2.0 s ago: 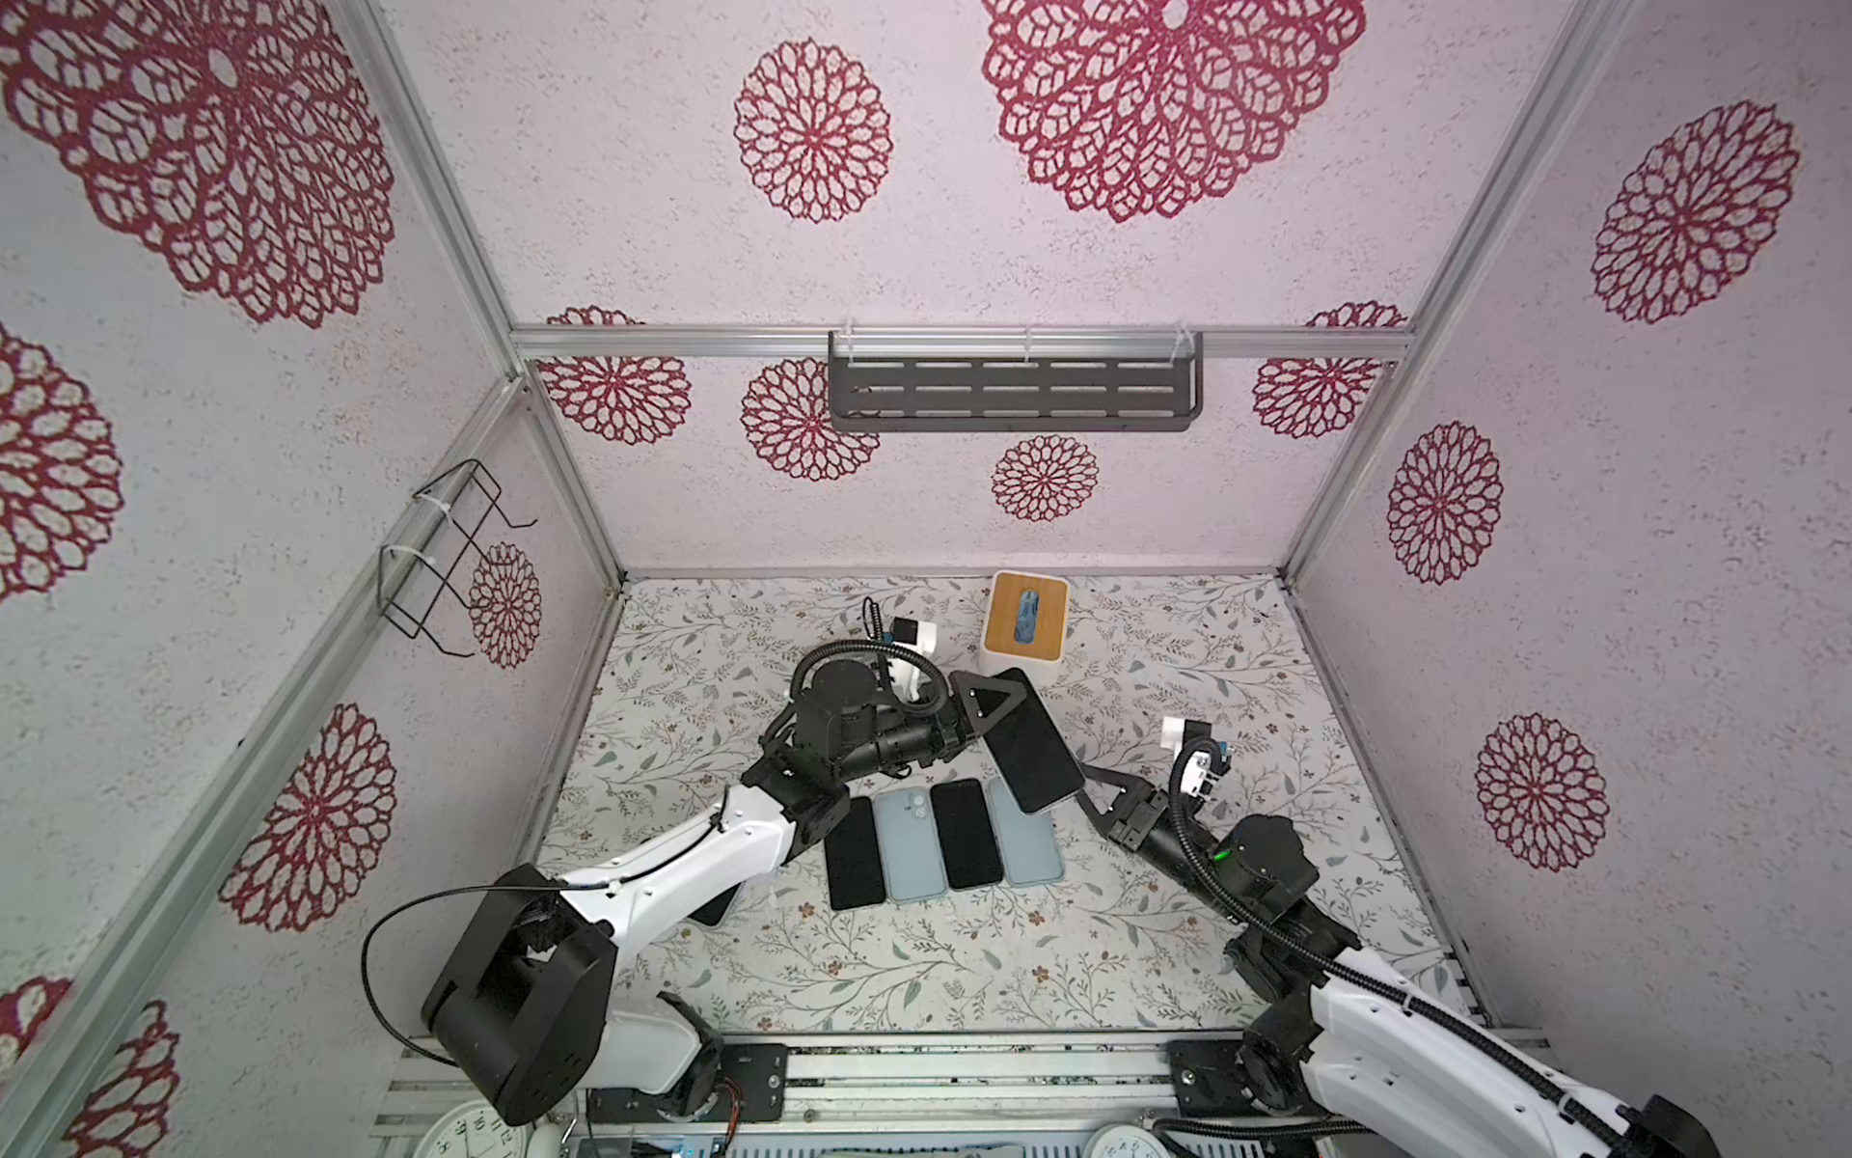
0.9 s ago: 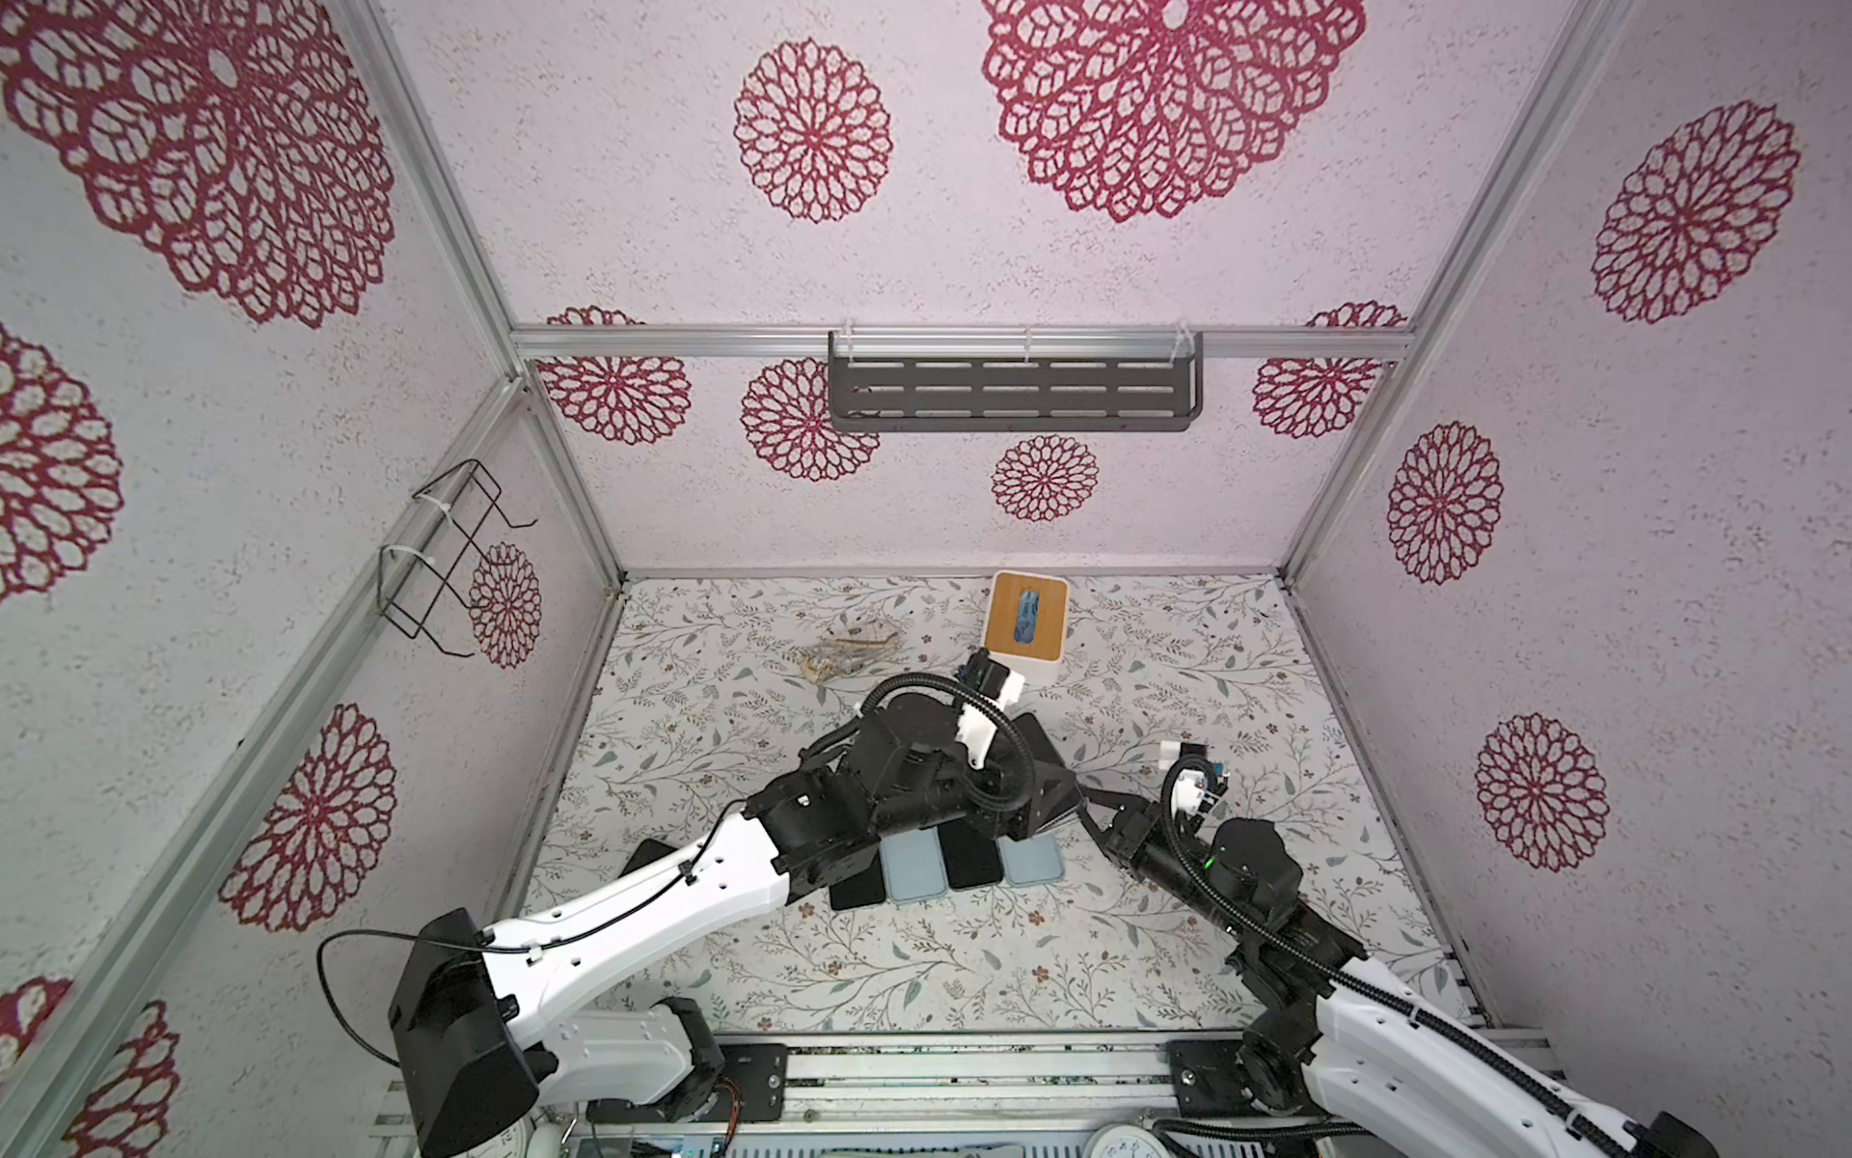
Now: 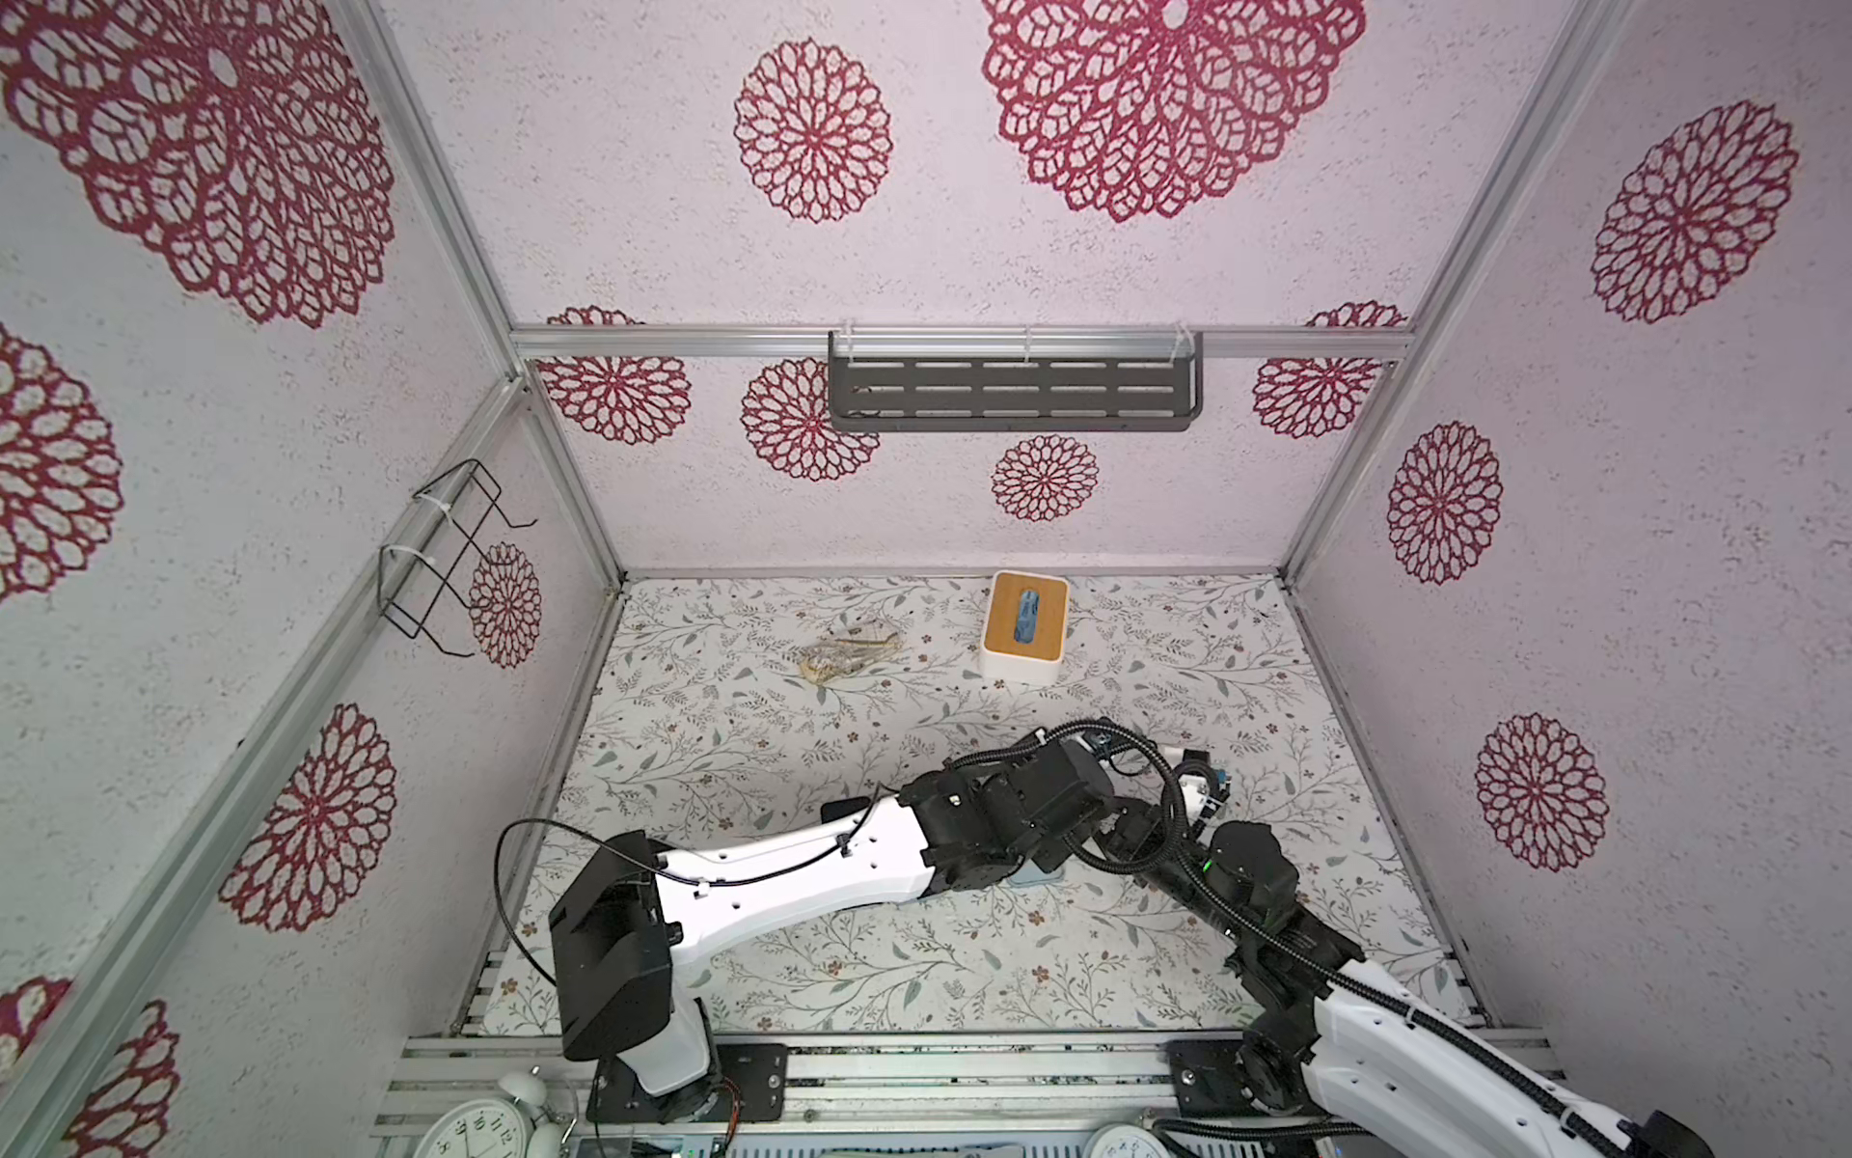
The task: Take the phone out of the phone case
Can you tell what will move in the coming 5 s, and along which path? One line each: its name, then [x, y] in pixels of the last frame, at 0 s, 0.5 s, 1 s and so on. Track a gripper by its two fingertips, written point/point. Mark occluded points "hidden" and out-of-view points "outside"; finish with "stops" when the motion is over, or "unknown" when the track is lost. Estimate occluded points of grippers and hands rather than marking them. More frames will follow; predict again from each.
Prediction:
black phone: [1042, 787] [1050, 793] [1060, 809] [1066, 823] [1076, 833] [1102, 831] [1102, 840] [1097, 828] [1083, 820] stops
light blue phone case: hidden [1059, 793] [1076, 793] [1091, 788] [1128, 769] [1256, 689] [1233, 695] [1230, 698] [1222, 703] [1221, 720] [1233, 744]
robot's left gripper: [1038, 773]/[1078, 813] [1052, 789]/[1066, 805] [1056, 800]/[1062, 806] [1054, 793]/[1060, 799] [1081, 806]/[1087, 813] [1105, 823]/[1109, 830] [1106, 830]/[1109, 836] [1109, 824]/[1111, 830] [1094, 837]/[1100, 863] [1088, 823]/[1103, 877] [1035, 768]/[1090, 830]
robot's right gripper: [1072, 797]/[1073, 799] [1072, 796]/[1074, 798] [1075, 800]/[1076, 803] [1087, 807]/[1089, 809] [1180, 779]/[1184, 782] [1281, 714]/[1287, 718] [1264, 719]/[1269, 723] [1259, 719]/[1265, 723] [1254, 724]/[1259, 728] [1250, 742]/[1255, 746] [1272, 764]/[1277, 767]

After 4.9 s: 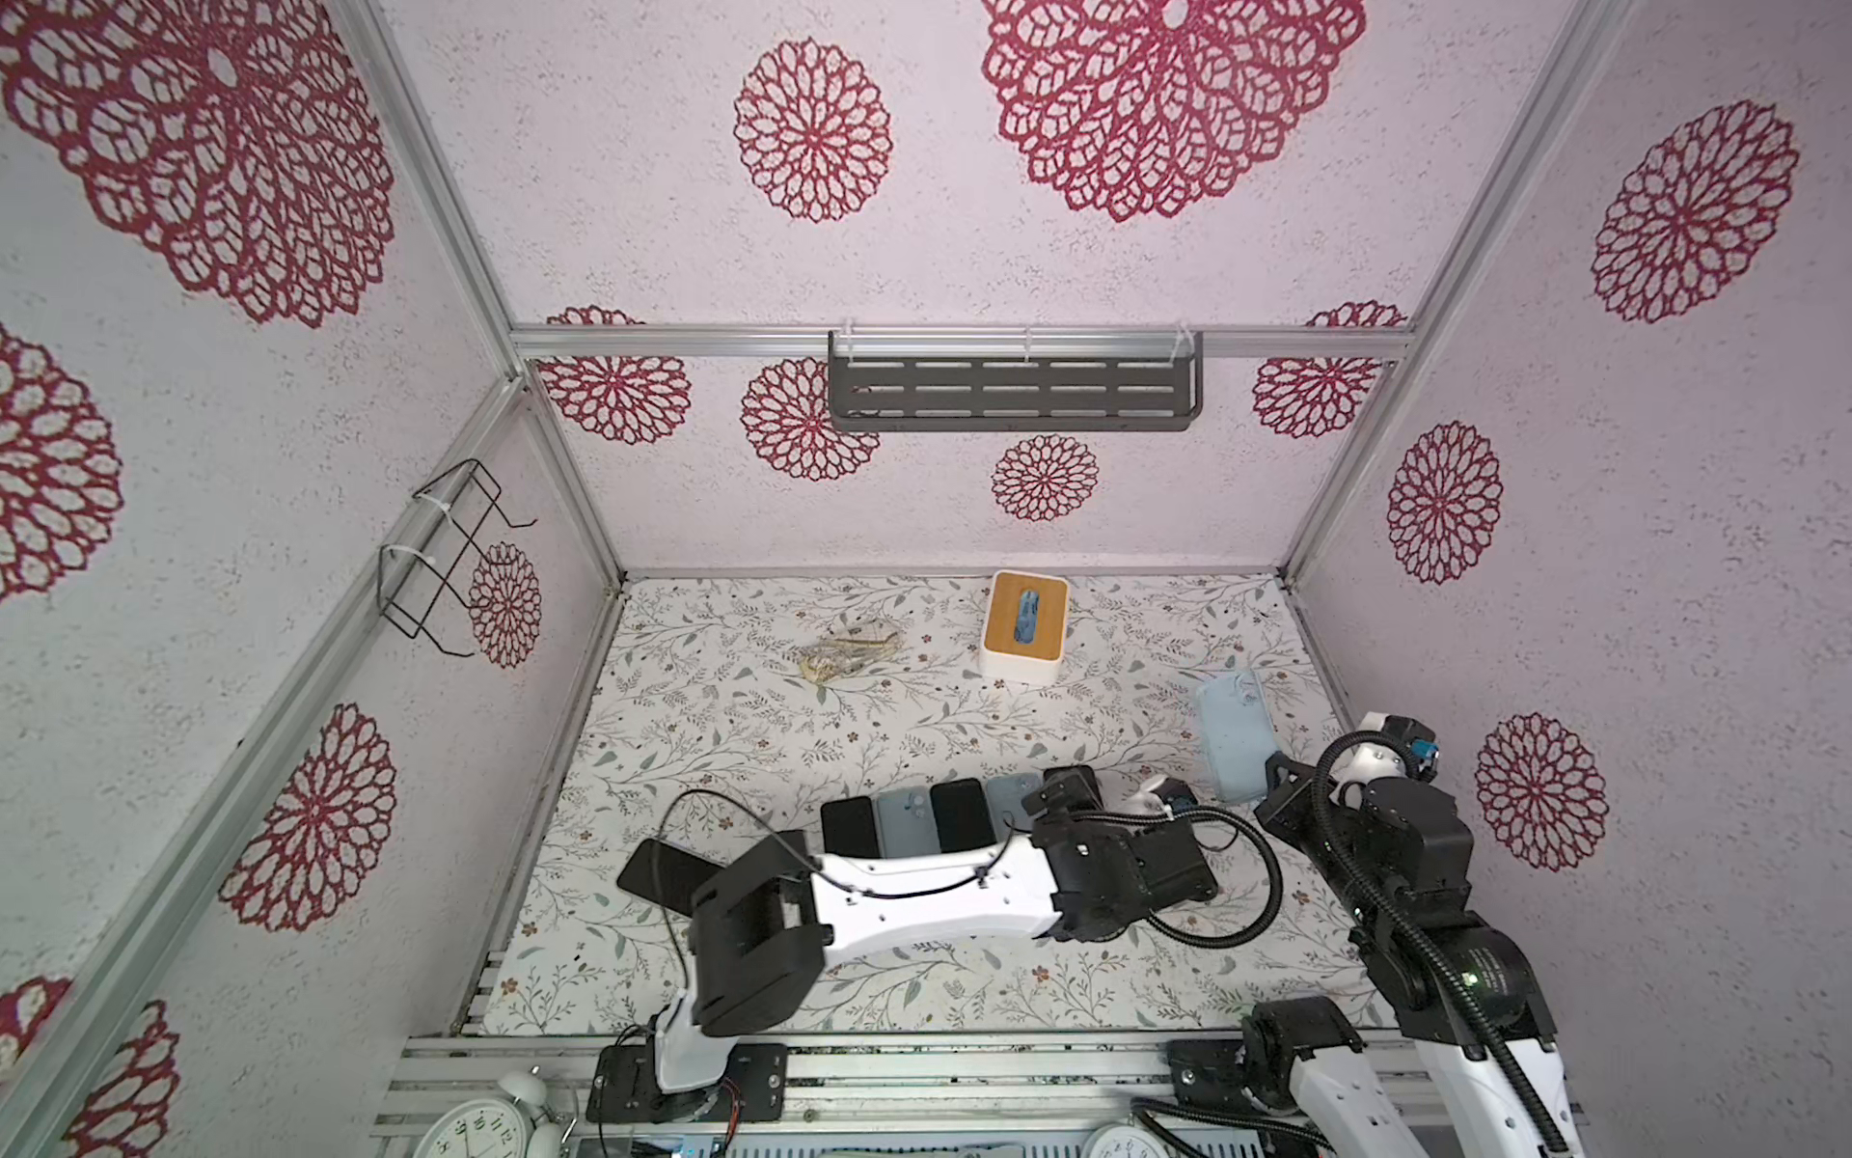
black phone: [854, 851] [854, 851] [854, 851] [854, 851] [828, 856] [803, 861] stops
light blue phone case: [912, 842] hidden [912, 842] [912, 842] [886, 848] [861, 855] stops
black phone: [967, 834] hidden [967, 834] [967, 834] [944, 841] [921, 848] stops
light blue phone case: [1024, 828] [1024, 828] [1024, 828] [1024, 828] [1001, 836] [979, 845] stops
black phone: [1079, 816] [1079, 816] [1079, 816] [1079, 816] [1056, 825] [1034, 833] stops
light blue phone case: [1238, 735] [1210, 779] [1155, 811] [1143, 808] [1117, 815] [1090, 822] stops
robot's left gripper: [1054, 780]/[1100, 845] [897, 774]/[969, 818] [798, 752]/[889, 774] [791, 756]/[883, 777] [785, 756]/[877, 776] [763, 763]/[856, 773] [751, 779]/[837, 768] [681, 817]/[749, 768] [624, 871]/[684, 807] [652, 897]/[700, 828] [667, 919]/[709, 849]
robot's right gripper: [1269, 761]/[1274, 765] [1239, 798]/[1244, 802] [1182, 828]/[1187, 831] [1172, 828]/[1177, 830] [1149, 829]/[1154, 832] [1113, 853]/[1118, 856] [1095, 848]/[1147, 869] [1098, 787]/[1168, 799] [1068, 783]/[1136, 784] [1050, 781]/[1114, 778] [1012, 801]/[1072, 791]

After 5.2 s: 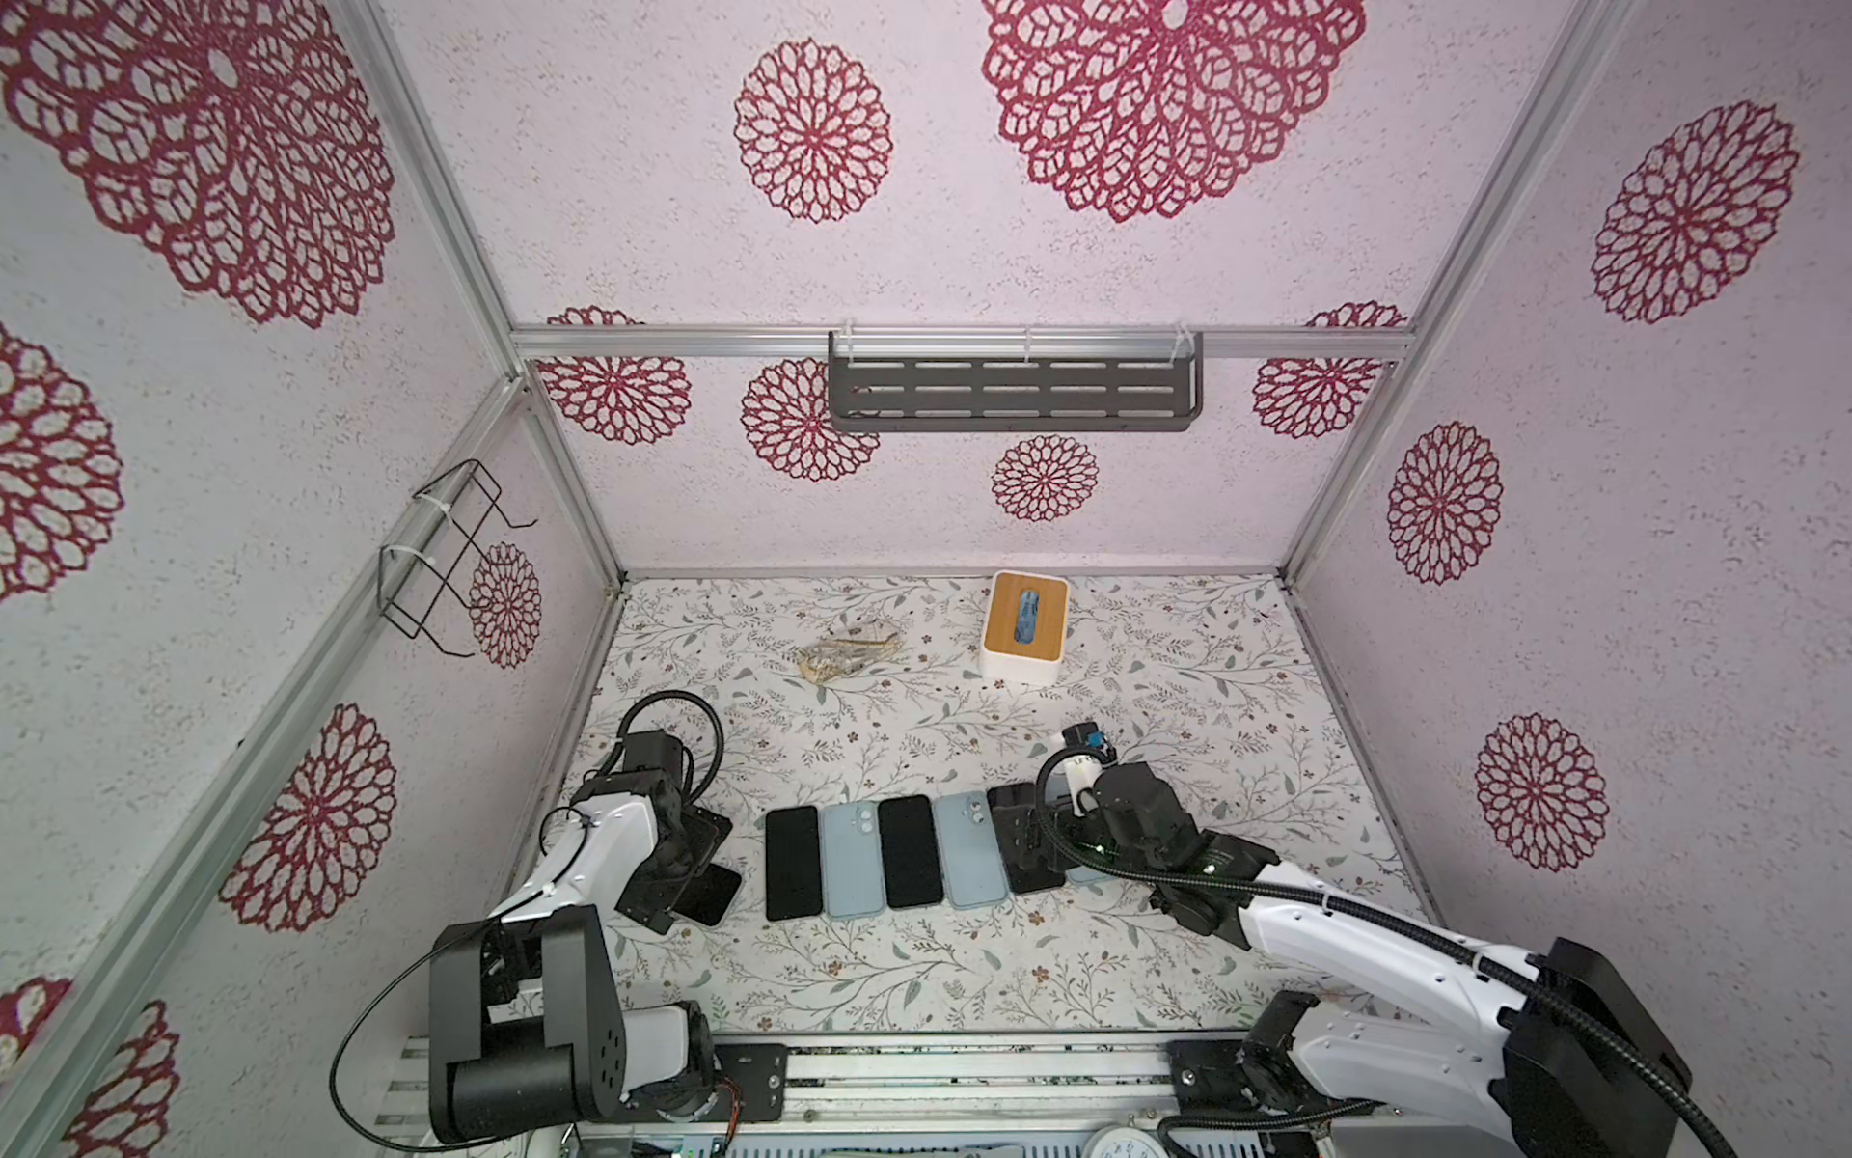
black phone in pale case: [680, 880] [680, 880] [680, 880] [688, 875] [706, 864] [724, 853] [755, 843] [777, 834] [791, 824] [816, 816] [917, 781]
robot's left gripper: [669, 921]/[710, 852] [676, 925]/[716, 856] [681, 918]/[712, 865] [690, 911]/[719, 858] [712, 900]/[738, 846] [718, 880]/[742, 826] [754, 870]/[782, 819] [779, 858]/[809, 811] [790, 852]/[821, 805] [800, 812]/[834, 766] [810, 738]/[857, 723]
robot's right gripper: [996, 816]/[1056, 803] [943, 828]/[1002, 806] [920, 839]/[979, 815] [892, 847]/[949, 822] [856, 847]/[911, 823] [821, 852]/[873, 827] [791, 856]/[834, 832] [794, 848]/[827, 831] [812, 836]/[821, 832] [838, 847]/[843, 845] [935, 808]/[940, 806]

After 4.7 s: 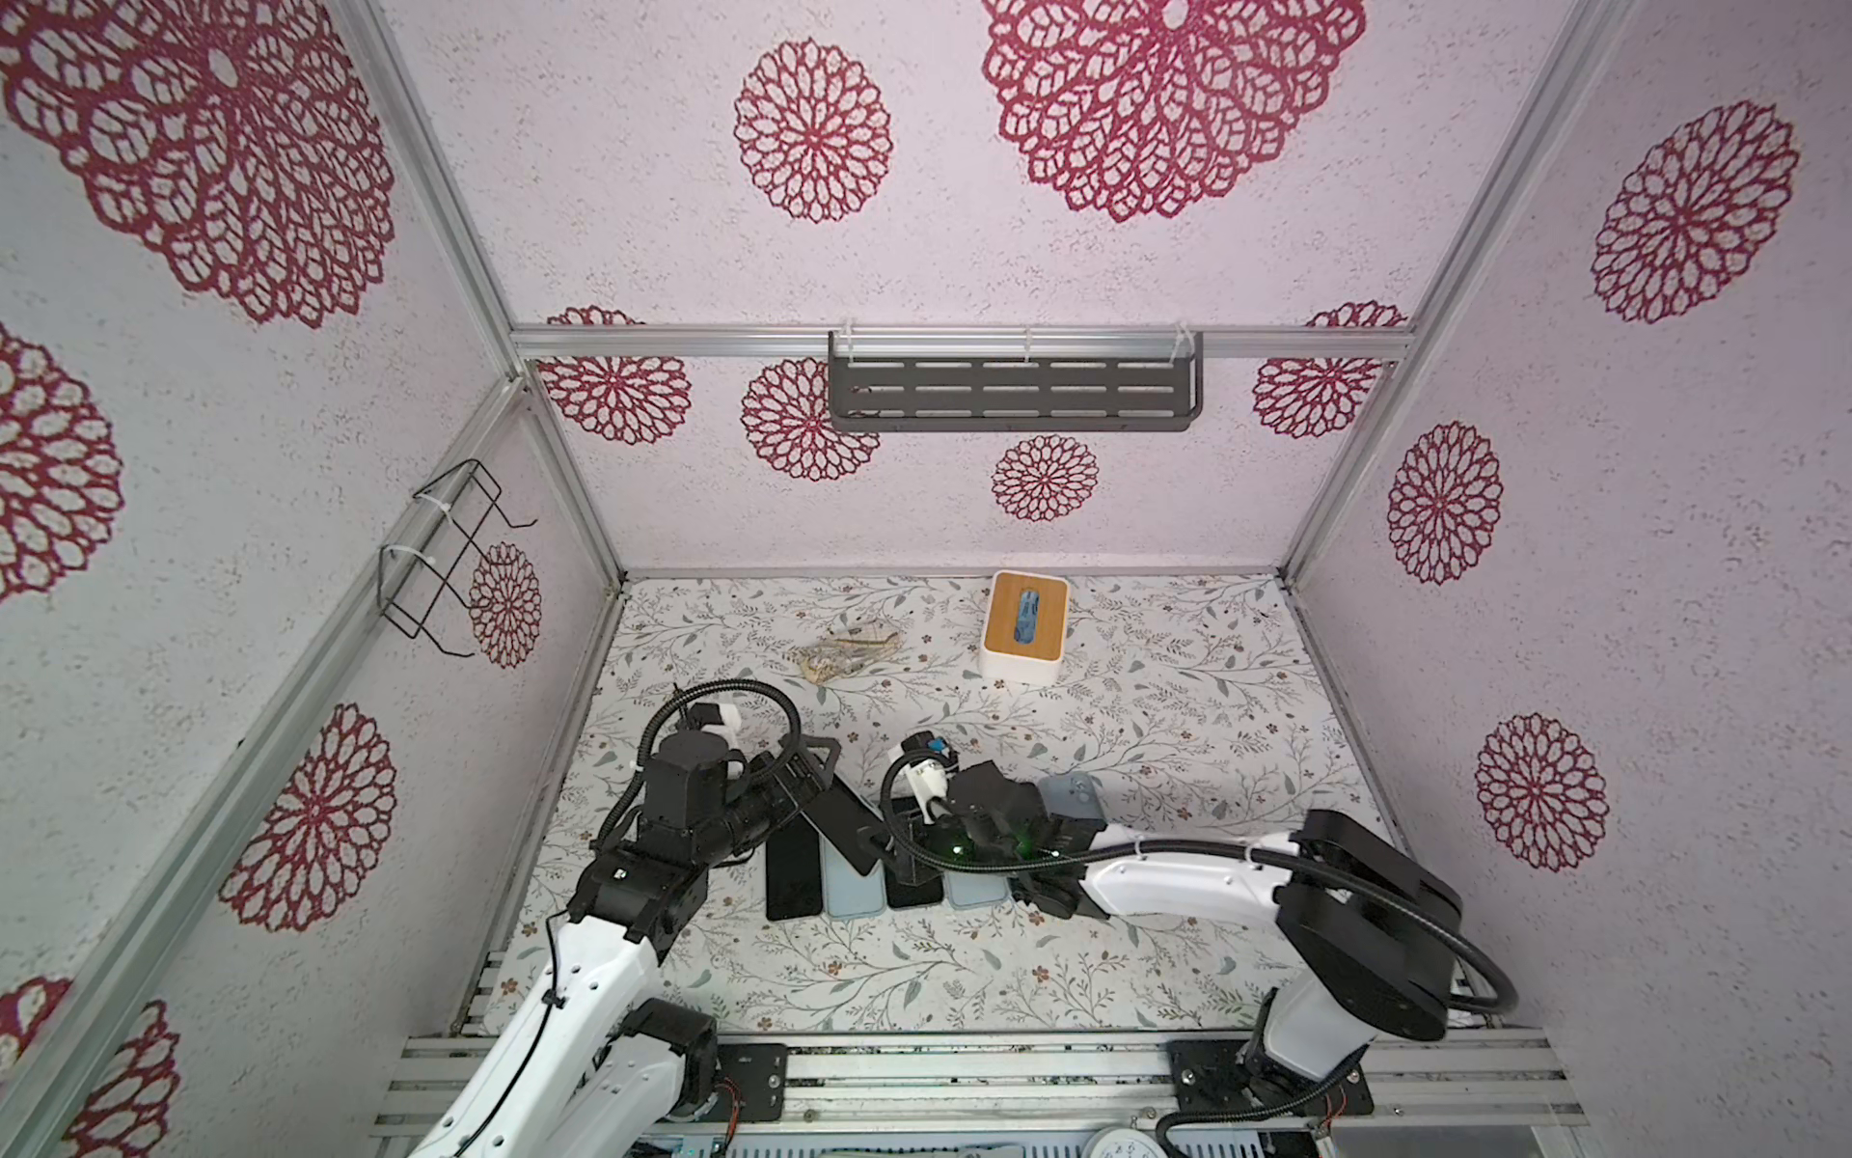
black phone in pale case: [830, 813] [992, 753] [1001, 737] [1009, 722] [1016, 711] [1016, 715] [1006, 699] [974, 655] stops
robot's left gripper: [794, 789]/[840, 748] [841, 719]/[886, 719] [920, 718]/[959, 735] [956, 708]/[982, 732] [993, 706]/[1000, 727] [1005, 714]/[1006, 725] [1002, 713]/[1003, 716] [969, 666]/[974, 667] [965, 672]/[969, 671] [959, 670]/[963, 669] [965, 685]/[968, 683]
robot's right gripper: [862, 834]/[867, 832] [1008, 787]/[1013, 785] [1058, 759]/[1061, 757] [1046, 753]/[1047, 748] [1041, 750]/[1041, 745] [1041, 758]/[1041, 753] [1048, 770]/[1049, 734] [1044, 773]/[1043, 734] [1036, 756]/[1030, 721] [1029, 739]/[1022, 714] [1019, 734]/[1014, 717]

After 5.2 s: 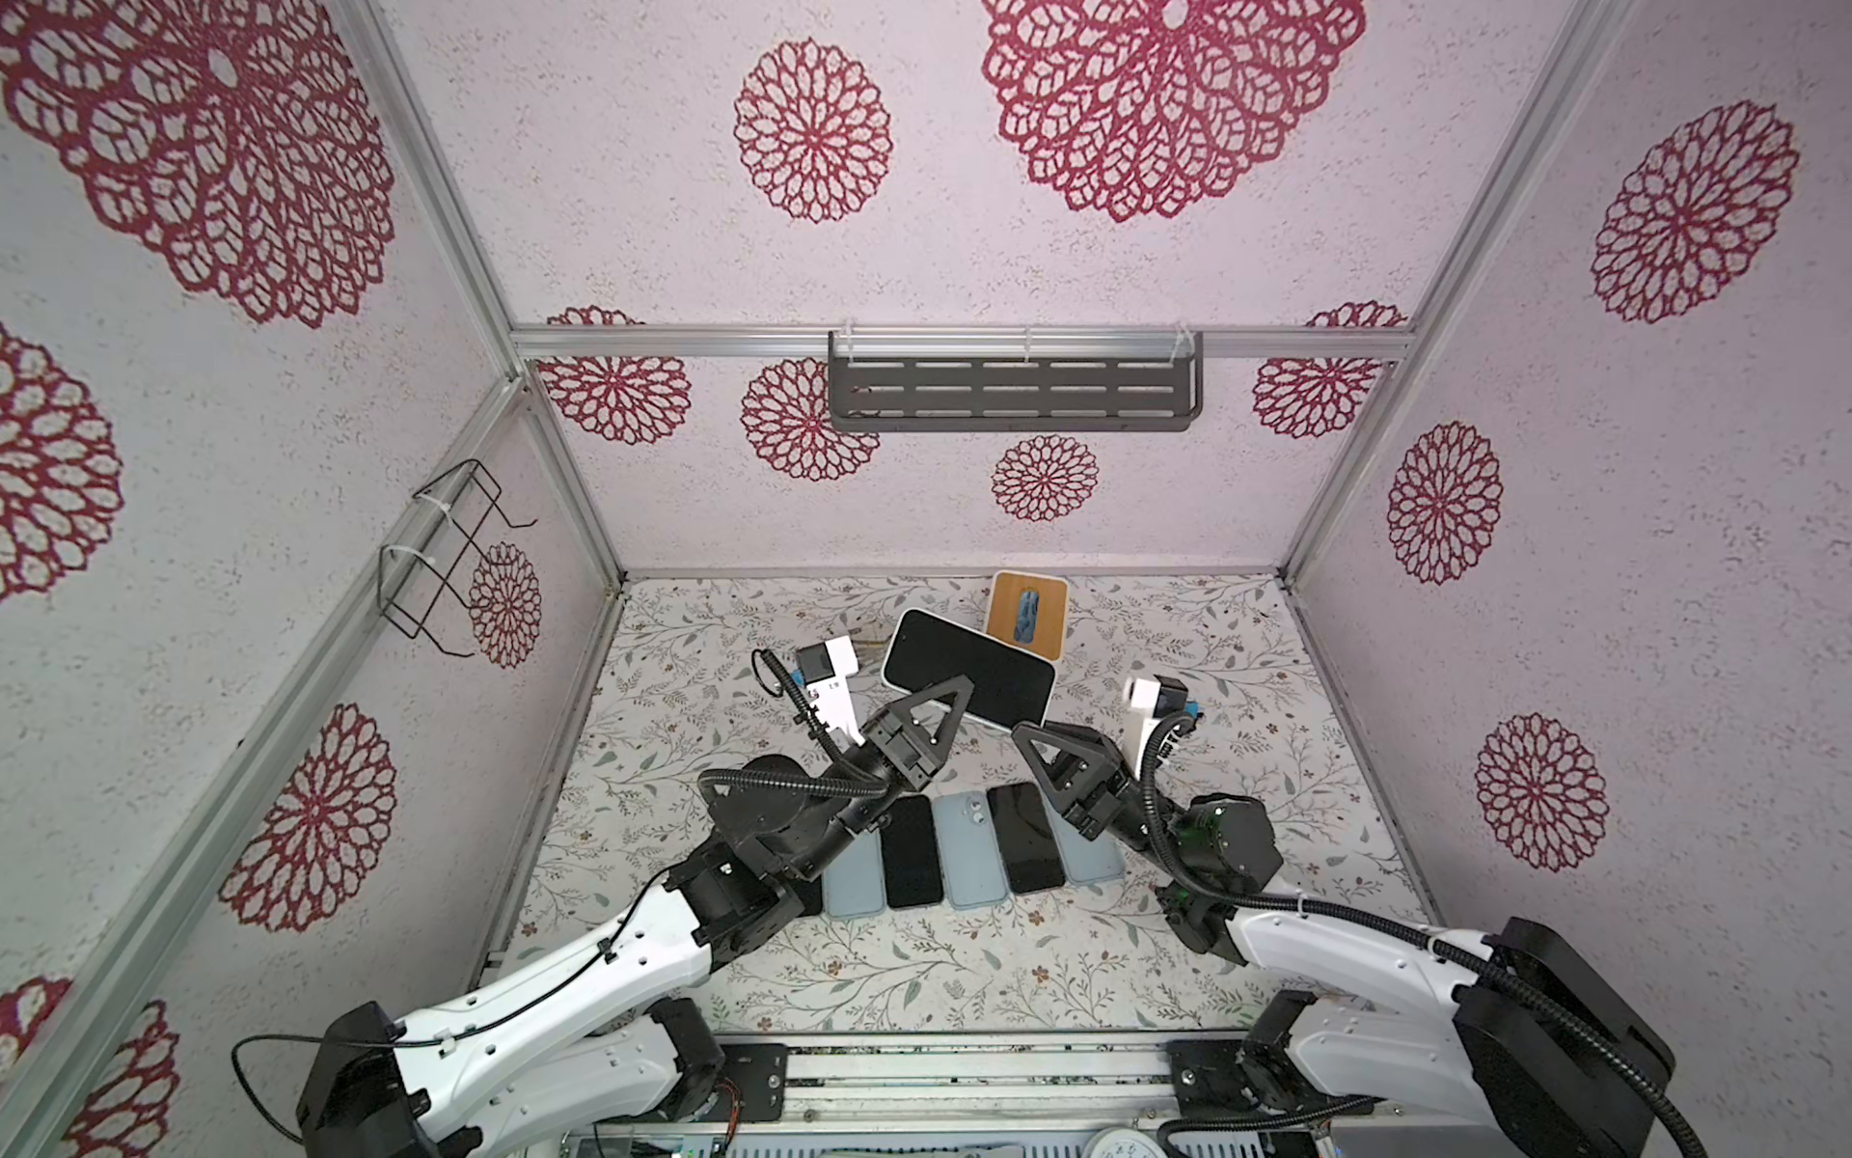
black phone in pale case: [969, 669] [972, 672] [1007, 660] [997, 664] [992, 668] [991, 661] [998, 657] [1011, 656] stops
robot's left gripper: [965, 684]/[969, 683] [965, 683]/[967, 681] [1000, 671]/[1003, 668] [981, 670]/[983, 667] [984, 680]/[986, 677] [982, 675]/[984, 672] [984, 669]/[986, 667] [1016, 672]/[1018, 668] stops
robot's right gripper: [1018, 730]/[1015, 721] [1019, 738]/[1017, 733] [1036, 744]/[1037, 742] [1040, 808]/[1063, 757] [1030, 755]/[1035, 719] [1030, 731]/[1028, 720] [1026, 737]/[1025, 730] [1018, 731]/[1019, 729] [1031, 759]/[1052, 723] [1047, 753]/[1051, 719] [1038, 735]/[1038, 727]

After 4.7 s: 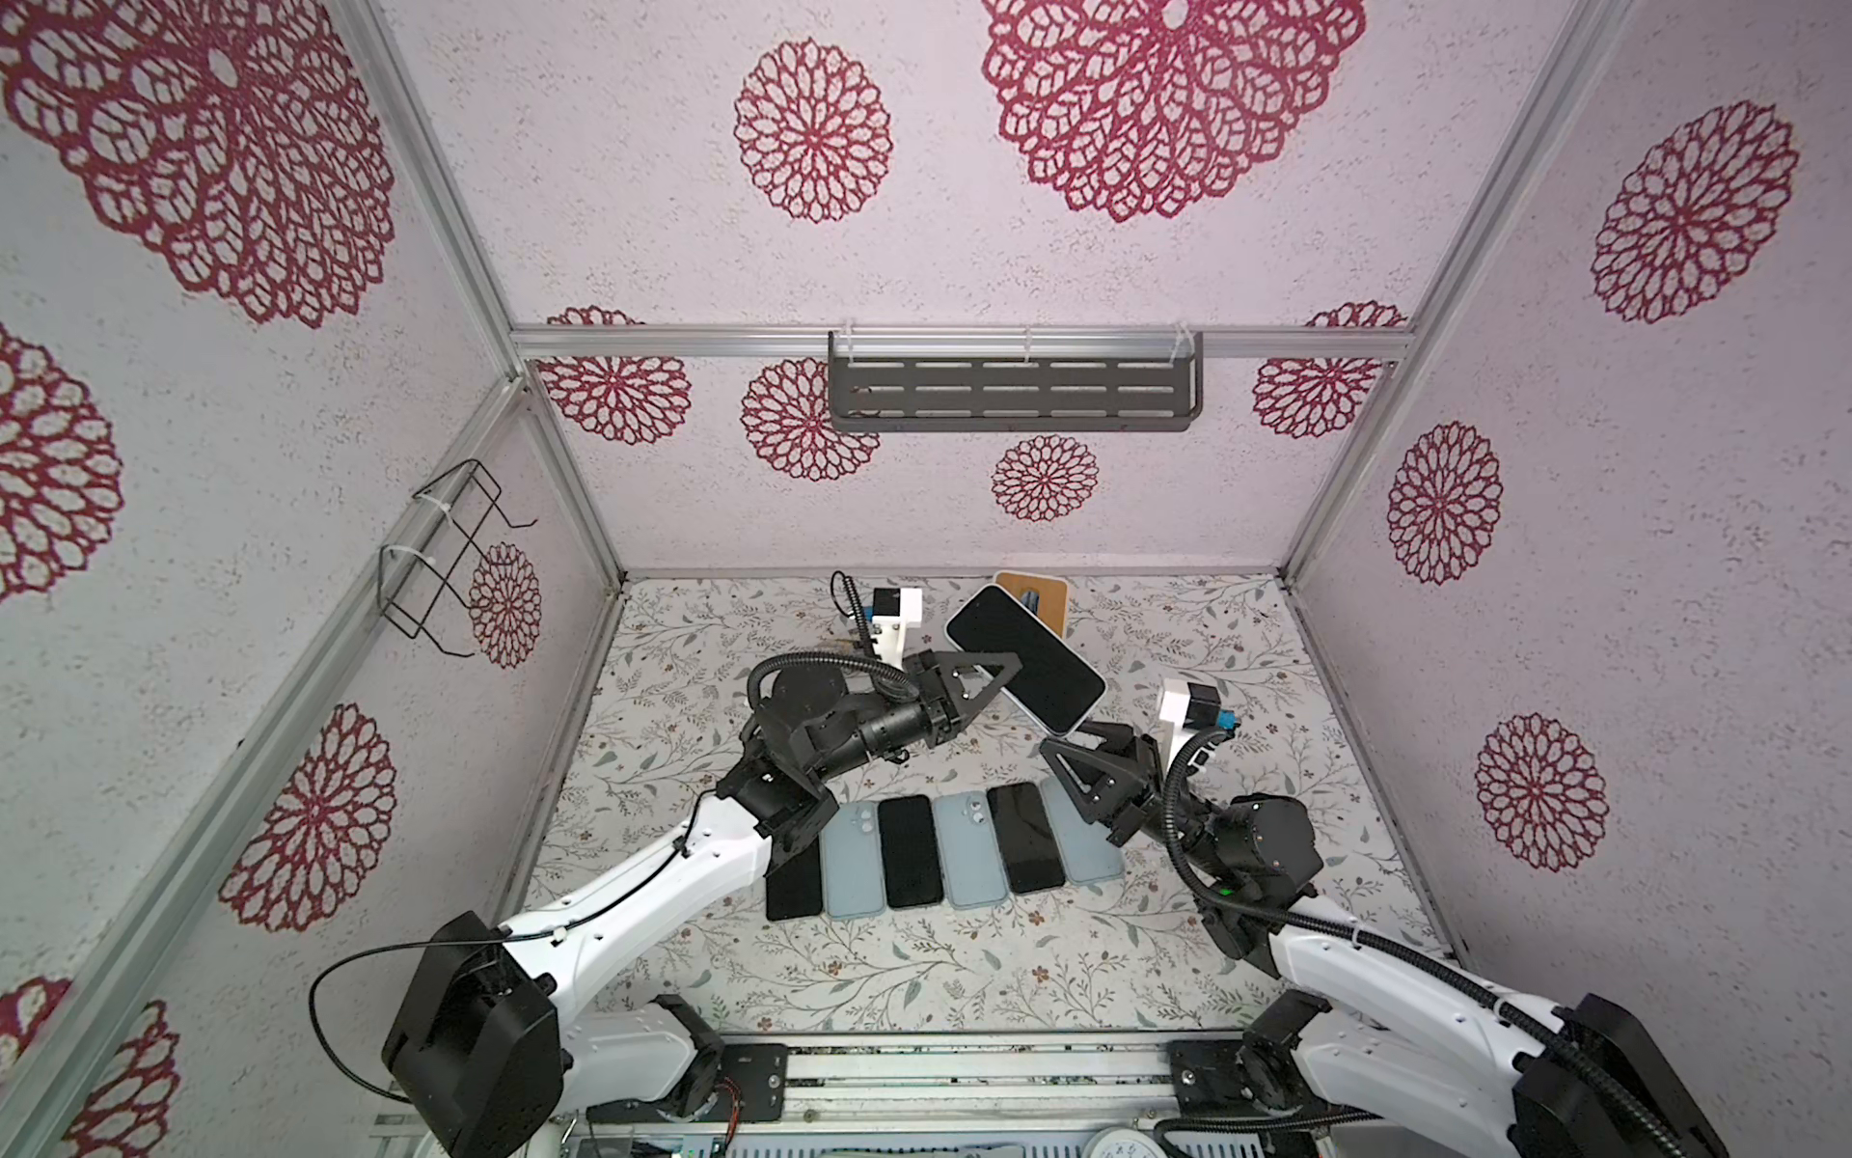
black phone in pale case: [1024, 660] [1022, 656] [1034, 669] [1043, 692] [1001, 720] [957, 781] [970, 806] [970, 807] [967, 802] stops
robot's left gripper: [1013, 663]/[1014, 660] [1013, 662]/[1014, 659] [1023, 678]/[1025, 675] [1034, 691]/[1036, 690] [986, 723]/[991, 727] [945, 787]/[950, 794] [956, 811]/[959, 819] [973, 807]/[976, 816] [975, 803]/[977, 811] [957, 797]/[958, 805] [950, 789]/[951, 796]
robot's right gripper: [1045, 744]/[1047, 722] [1036, 734]/[1036, 728] [1038, 748]/[1041, 740] [1078, 758]/[1090, 743] [1068, 785]/[1092, 748] [1028, 826]/[1040, 776] [1014, 873]/[1010, 822] [1009, 873]/[1004, 827] [1008, 869]/[1004, 839] stops

